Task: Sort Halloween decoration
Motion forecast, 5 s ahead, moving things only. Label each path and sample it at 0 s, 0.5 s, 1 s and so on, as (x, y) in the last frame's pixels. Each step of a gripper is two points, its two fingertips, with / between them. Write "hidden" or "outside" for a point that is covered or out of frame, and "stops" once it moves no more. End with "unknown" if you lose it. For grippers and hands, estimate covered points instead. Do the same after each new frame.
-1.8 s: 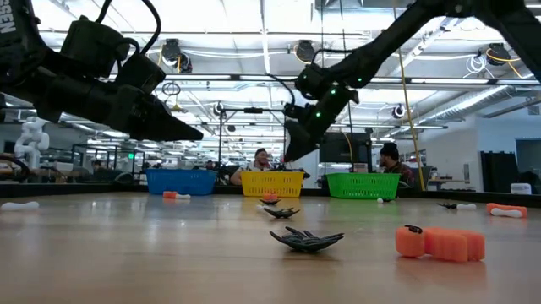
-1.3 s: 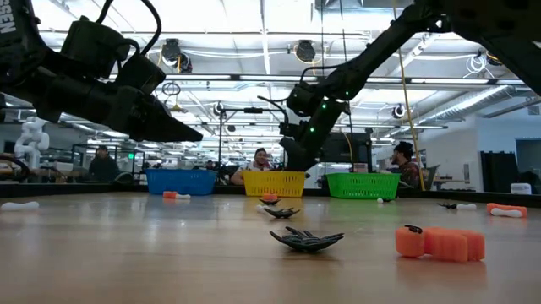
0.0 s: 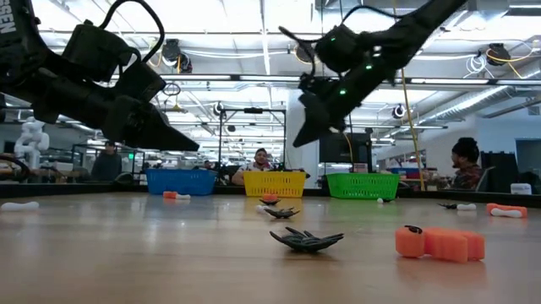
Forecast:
white toy bone: (383, 200) (383, 200) (393, 201) (403, 201) (413, 202) (413, 202) (403, 193) (369, 162) hidden hidden hidden
robot's right gripper: (294, 147)/(294, 147) (307, 176)/(309, 175) (377, 199)/(389, 198) (382, 202)/(392, 200) (405, 195)/(410, 192) (415, 206)/(417, 204) (406, 196)/(406, 196) (356, 153)/(356, 153) (363, 182)/(363, 182) (372, 193)/(372, 193) (378, 191)/(378, 191)

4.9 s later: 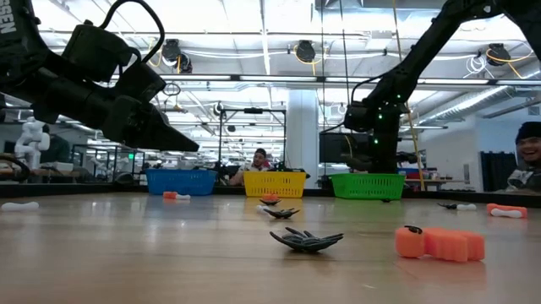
robot's left gripper: (196, 147)/(196, 147) (203, 146)/(203, 146) (193, 145)/(193, 145) (152, 165)/(151, 164) (83, 153)/(63, 144) outside outside outside outside outside outside
robot's right gripper: (379, 193)/(379, 193) (349, 152)/(349, 152) (325, 120)/(325, 120) (323, 114)/(323, 114) (323, 113)/(323, 113) (321, 115)/(321, 115) (319, 114)/(319, 114) stops

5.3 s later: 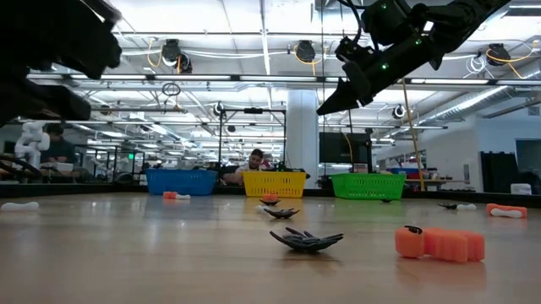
black toy spider: hidden hidden hidden hidden hidden hidden hidden (139, 137) (172, 153) hidden hidden
robot's left gripper: outside outside outside outside outside outside outside (131, 137)/(131, 137) (176, 148)/(176, 148) (175, 177)/(175, 177) (179, 177)/(181, 178)

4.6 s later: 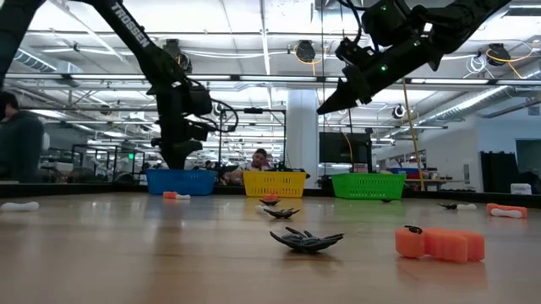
orange foam piece: (270, 198) (270, 198) (270, 198) (270, 198) (270, 198) (270, 198) (272, 183) (274, 164) (282, 156) hidden hidden
robot's left gripper: (178, 178)/(178, 178) (180, 176)/(183, 178) (214, 148)/(214, 148) (215, 119)/(215, 119) (204, 116)/(204, 116) (202, 116)/(202, 116) (200, 122)/(200, 122) stops
robot's right gripper: (318, 112)/(318, 112) (319, 112)/(319, 112) (318, 112)/(318, 112) (318, 111)/(318, 111) (301, 156)/(303, 159) (278, 175)/(289, 176) (262, 202)/(272, 203) (267, 179)/(268, 180) (276, 151)/(276, 151) (281, 169)/(283, 169) (296, 142)/(301, 143)

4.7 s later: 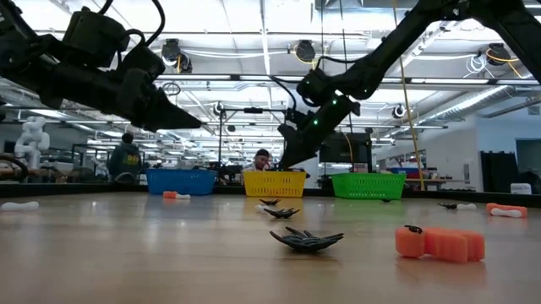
black toy spider: (386, 200) (386, 200) (386, 200) (386, 200) (370, 196) (354, 192) (315, 165) (261, 122) (214, 116) hidden hidden
robot's left gripper: (199, 123)/(199, 123) (198, 126)/(198, 126) (199, 125)/(199, 125) (198, 127)/(198, 127) (198, 128)/(198, 128) (195, 135)/(195, 135) (192, 134)/(192, 134) (178, 119)/(178, 119) (174, 115)/(174, 115) stops
robot's right gripper: (281, 164)/(286, 165) (323, 146)/(326, 147) (383, 183)/(392, 184) (381, 205)/(392, 206) (384, 205)/(387, 205) (369, 198)/(369, 198) (321, 164)/(321, 164) (275, 110)/(275, 111) (218, 114)/(218, 114) (200, 150)/(200, 150) (201, 168)/(203, 168)

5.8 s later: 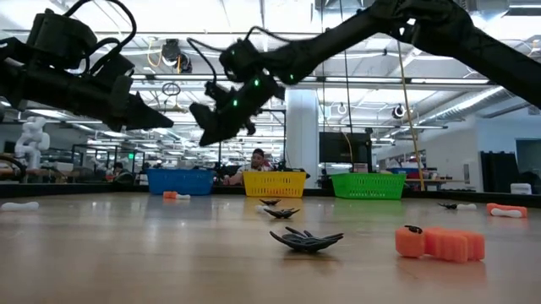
white toy bone: (466, 207) (466, 207) (466, 207) (466, 207) (466, 207) (466, 207) (466, 207) (424, 177) (356, 139) hidden hidden
robot's left gripper: (172, 123)/(172, 123) (172, 125)/(172, 125) (179, 132)/(179, 132) (185, 135)/(185, 135) stops
robot's right gripper: (204, 145)/(204, 145) (224, 140)/(224, 140) (325, 146)/(325, 146) (470, 170)/(470, 170) (474, 185)/(472, 182) (474, 211)/(467, 208) (487, 221)/(486, 221) (428, 180)/(428, 180) (358, 143)/(358, 143) (356, 172)/(356, 172) (356, 183)/(357, 183)

